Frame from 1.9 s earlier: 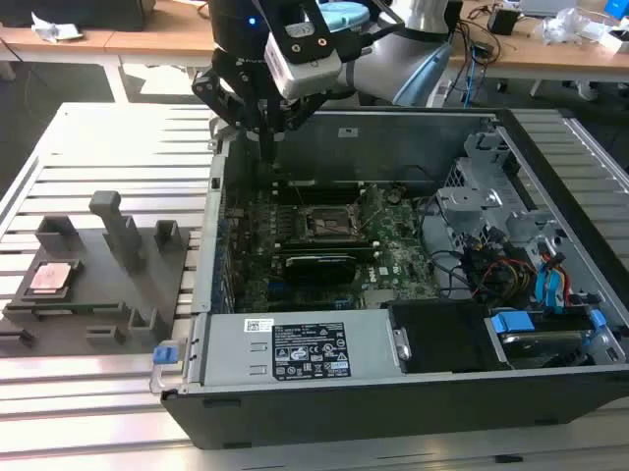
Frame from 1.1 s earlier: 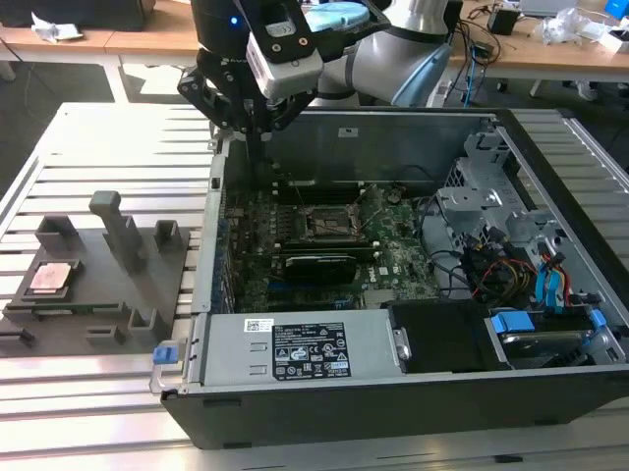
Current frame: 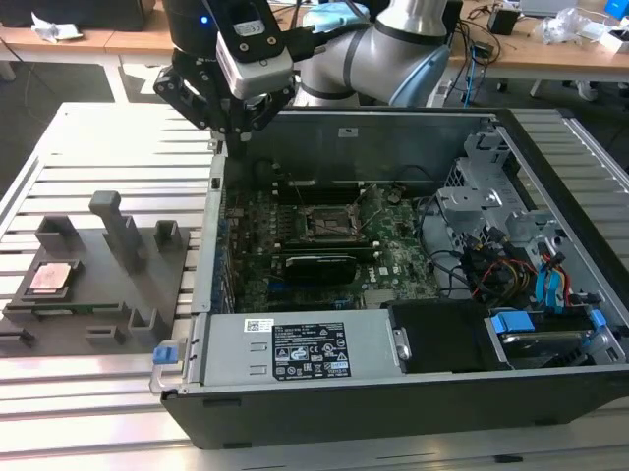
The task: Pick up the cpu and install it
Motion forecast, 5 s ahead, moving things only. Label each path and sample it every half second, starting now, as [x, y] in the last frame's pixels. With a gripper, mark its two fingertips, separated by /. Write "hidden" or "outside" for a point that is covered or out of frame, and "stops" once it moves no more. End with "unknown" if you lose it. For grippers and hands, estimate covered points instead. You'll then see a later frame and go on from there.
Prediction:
gripper: [236, 181]/[236, 181] [225, 181]/[224, 181] [213, 181]/[213, 181] [202, 182]/[202, 182] [194, 182]/[194, 182] [185, 182]/[184, 182] [175, 182]/[174, 182] [167, 182]/[166, 182] [152, 183]/[152, 183] [137, 183]/[136, 183] [128, 183]/[127, 183]

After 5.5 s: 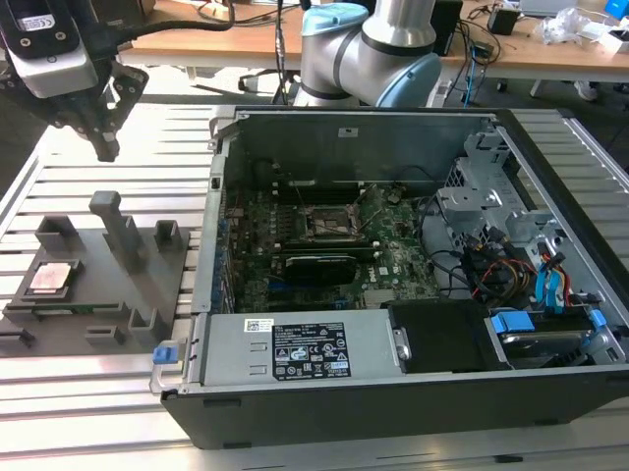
gripper: [120, 183]/[119, 183] [109, 183]/[108, 183] [101, 184]/[101, 184] [94, 184]/[93, 184] [84, 184]/[83, 184] [75, 184]/[74, 184] [65, 184]/[64, 184] [55, 184]/[55, 184] [45, 185]/[45, 185] [33, 185]/[32, 185] [19, 185]/[19, 185]

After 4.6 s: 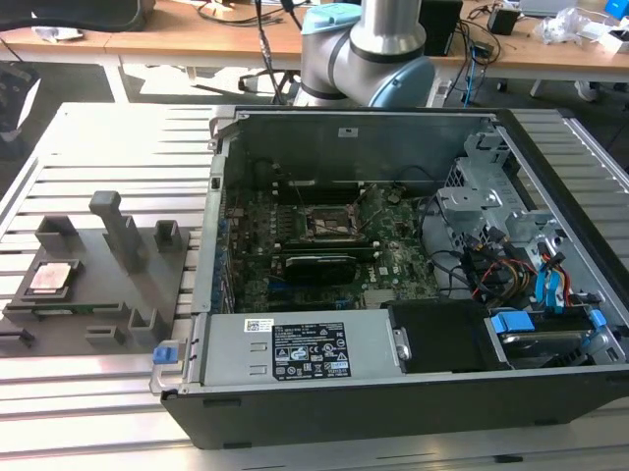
gripper: [29, 185]/[29, 185] [15, 185]/[15, 185] [1, 186]/[1, 186] outside outside outside outside outside outside [10, 184]/outside [8, 189]/outside

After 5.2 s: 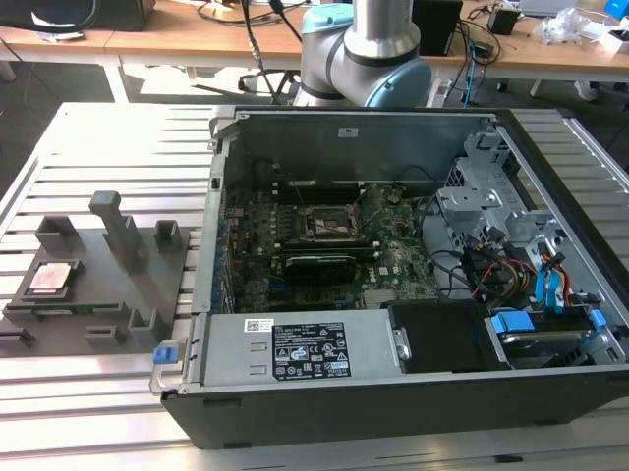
gripper: [8, 189]/outside [10, 192]/outside [11, 193]/outside [12, 194]/outside [13, 196]/outside [15, 198]/outside [17, 200]/outside [19, 203]/outside [21, 206]/outside [23, 208]/outside [25, 210]/outside

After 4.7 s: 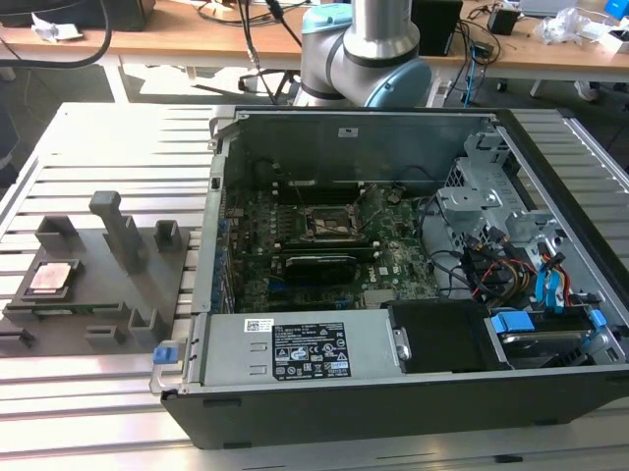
gripper: [24, 209]/outside [26, 211]/outside [28, 214]/outside [29, 216]/outside [30, 217]/outside [32, 219]/outside [33, 220]/outside [34, 222]/outside [36, 224]/outside stops

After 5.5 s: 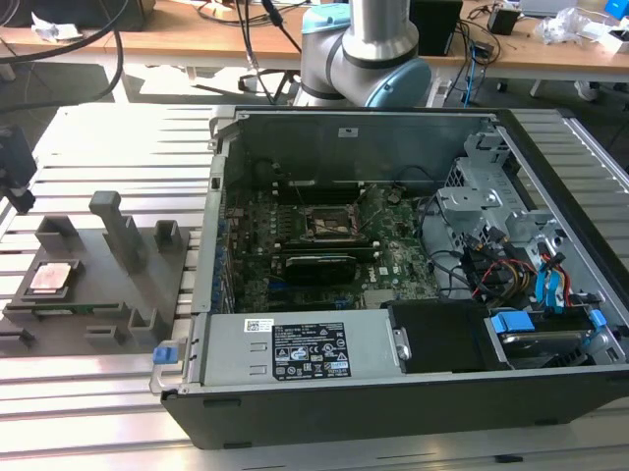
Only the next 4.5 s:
gripper: [41, 230]/outside [43, 233]/outside [45, 236]/outside [47, 238]/[1, 237] [48, 239]/[2, 239] [50, 241]/[5, 241] [52, 244]/[7, 244] [53, 246]/[9, 246] stops

